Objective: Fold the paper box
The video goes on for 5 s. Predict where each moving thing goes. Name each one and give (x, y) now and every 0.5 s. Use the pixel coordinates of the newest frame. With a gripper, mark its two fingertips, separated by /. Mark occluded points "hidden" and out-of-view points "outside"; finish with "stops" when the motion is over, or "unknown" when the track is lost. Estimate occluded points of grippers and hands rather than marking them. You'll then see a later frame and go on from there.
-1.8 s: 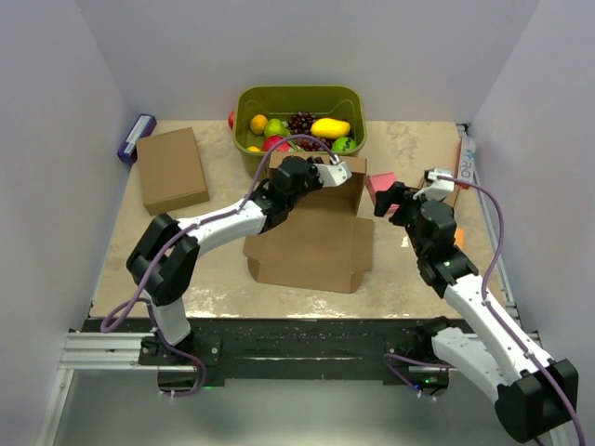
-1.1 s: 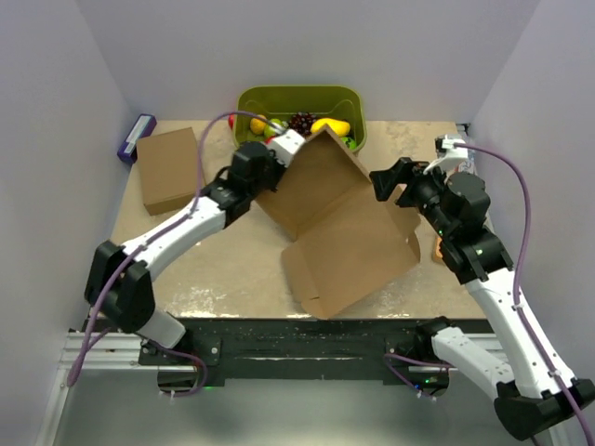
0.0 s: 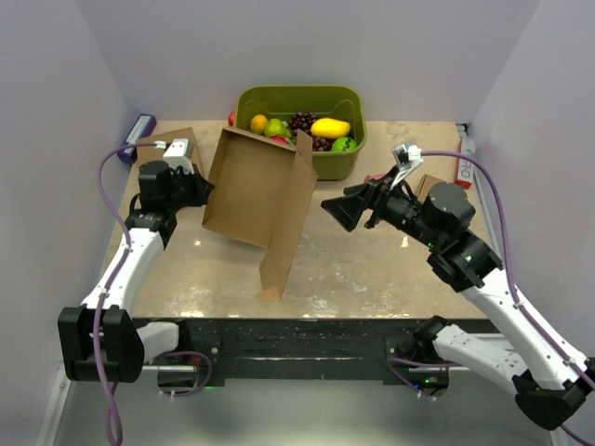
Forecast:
brown cardboard box with hinged lid: (262, 204) (262, 204) (275, 200) (294, 195) (290, 205) (285, 210) (286, 216) (290, 221) (294, 226) (294, 211) (293, 197)
robot's left gripper: (212, 185)/(212, 185) (212, 183)/(212, 183) (209, 187)/(214, 187) (199, 174)/(226, 184) (225, 135)/(249, 168) (251, 127)/(268, 165) (271, 154)/(274, 164) (272, 167)/(272, 167) (254, 176)/(254, 176) (241, 174)/(241, 174) (240, 172)/(240, 172)
robot's right gripper: (324, 200)/(345, 188) (298, 205)/(317, 193) (311, 201)/(314, 200) (324, 176)/(324, 176) (318, 169)/(318, 169) (309, 168)/(309, 168) (306, 172)/(307, 172) (303, 184)/(318, 156) (344, 130)/(381, 114) (427, 175)/(457, 190) (444, 219)/(473, 238)

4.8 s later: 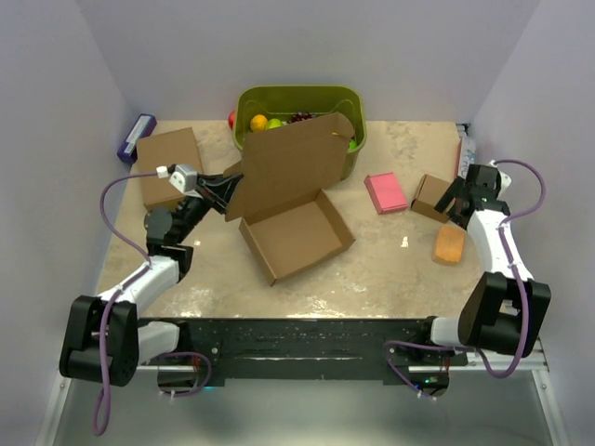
brown cardboard box with hinged lid: (293, 197) (294, 198) (295, 199) (296, 203) (299, 209) (300, 210) (305, 212) stops
orange sponge block: (448, 244) (448, 244) (447, 244) (442, 227) (417, 192) (353, 202) (307, 244) (308, 245) (308, 252) stops
robot's left gripper: (241, 172)/(241, 172) (240, 173)/(240, 173) (242, 175)/(242, 175) (243, 177)/(243, 177) (251, 179)/(251, 179) (250, 177)/(250, 177) (255, 177)/(255, 177) (257, 176)/(257, 176) (258, 177)/(258, 177) (259, 176)/(260, 178) (244, 172)/(263, 188)
robot's right gripper: (445, 211)/(474, 229) (440, 233)/(469, 251) (430, 242)/(458, 258) (437, 237)/(459, 250) (396, 178)/(423, 185) (349, 201)/(375, 199) (299, 250)/(322, 245) (297, 249)/(320, 248) (292, 255)/(319, 255) (294, 245)/(325, 246) (320, 204)/(355, 202)

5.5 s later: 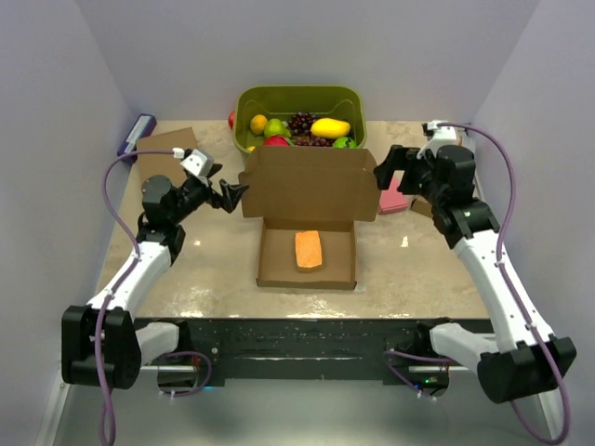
brown cardboard box with hinged lid: (308, 215) (308, 215) (308, 215) (308, 215) (308, 213) (309, 208) (312, 205) (316, 215) (320, 226) (323, 237) (324, 242)
orange sponge block: (309, 250) (309, 250) (309, 250) (308, 250) (307, 248) (309, 243) (313, 237) (317, 235) stops
robot's left gripper: (222, 166)/(247, 184) (227, 171)/(249, 189) (234, 175)/(250, 188) (245, 181)/(249, 184) (253, 183)/(253, 183) (259, 178)/(259, 178) (265, 177)/(265, 177) (270, 187)/(270, 187) (276, 209)/(276, 209) (276, 227)/(281, 228) (263, 243)/(281, 253)
robot's right gripper: (377, 170)/(410, 170) (377, 179)/(404, 178) (369, 184)/(394, 180) (358, 193)/(376, 189) (365, 196)/(373, 194) (363, 194)/(364, 194) (361, 190)/(362, 190) (363, 198)/(363, 198) (366, 213)/(367, 213) (363, 223)/(377, 225) (354, 236)/(381, 237)

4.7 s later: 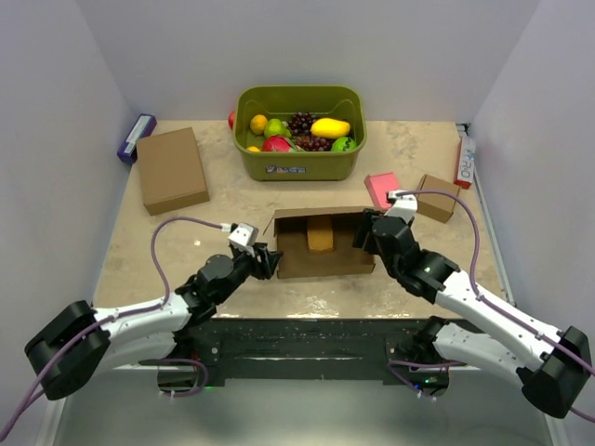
robot's left gripper: (267, 243)/(282, 251) (258, 245)/(277, 256) (235, 217)/(259, 227) (252, 169)/(281, 181) (287, 191)/(307, 200) (289, 219)/(307, 228) (289, 236)/(307, 244) (287, 244)/(304, 251) (286, 248)/(303, 255) (279, 223)/(301, 232) (258, 213)/(278, 218)
robot's right gripper: (356, 228)/(381, 230) (352, 241)/(383, 240) (370, 220)/(403, 216) (322, 179)/(357, 174) (320, 191)/(350, 192) (323, 220)/(351, 222) (326, 230)/(354, 233) (327, 237)/(354, 241) (327, 243)/(354, 247) (328, 226)/(357, 227) (359, 220)/(386, 226)

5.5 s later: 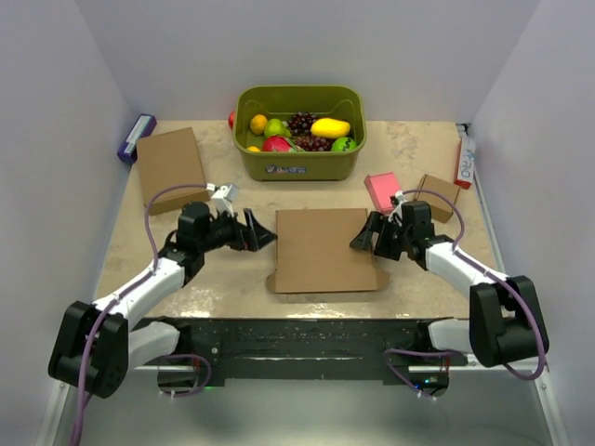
brown cardboard box with hinged lid: (325, 251) (305, 253) (300, 252) (304, 248) (305, 246) (305, 245) (301, 245) (303, 261) (298, 265) stops
robot's left gripper: (256, 231)/(276, 235) (251, 233)/(271, 235) (239, 235)/(260, 234) (241, 242)/(261, 239) (249, 243)/(266, 240) (268, 239)/(280, 235) (261, 241)/(272, 235) (263, 259)/(269, 248) (261, 263)/(264, 250) stops
robot's right gripper: (351, 244)/(371, 251) (344, 245)/(348, 246) (343, 243)/(345, 245) (352, 243)/(353, 244) (353, 243)/(354, 244) (353, 241)/(363, 246) (330, 223)/(353, 211) (293, 266)/(313, 240) (277, 296)/(295, 263) (278, 301)/(296, 269) (284, 301)/(300, 271)

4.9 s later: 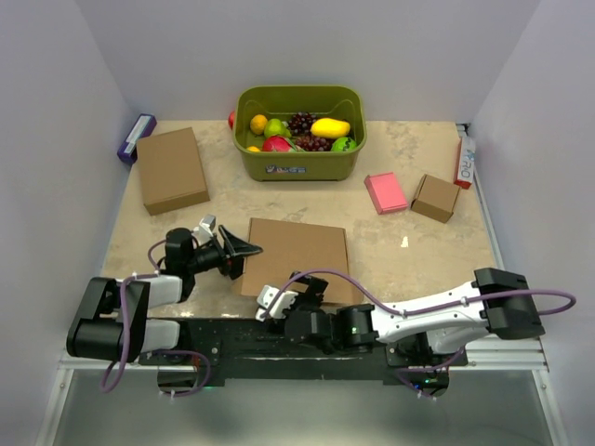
brown cardboard box with hinged lid: (297, 262) (296, 265) (300, 259) (303, 252) (306, 246) (306, 240) (308, 238) (305, 238) (301, 245) (297, 245) (293, 239)
robot's left gripper: (258, 262)/(261, 249) (257, 267)/(259, 253) (257, 266)/(257, 252) (256, 264)/(259, 249) (224, 224)/(243, 220) (214, 209)/(237, 222) (237, 218)/(255, 241) (241, 213)/(256, 230) (247, 220)/(249, 222) (243, 216)/(244, 217) (244, 208)/(245, 208)
robot's right gripper: (282, 304)/(298, 272) (290, 293)/(305, 266) (289, 280)/(301, 258) (295, 277)/(303, 259) (303, 264)/(313, 242) (304, 254)/(315, 231) (302, 251)/(311, 227) (299, 252)/(307, 228) (291, 251)/(300, 228) (284, 250)/(305, 221) (319, 223)/(354, 206)

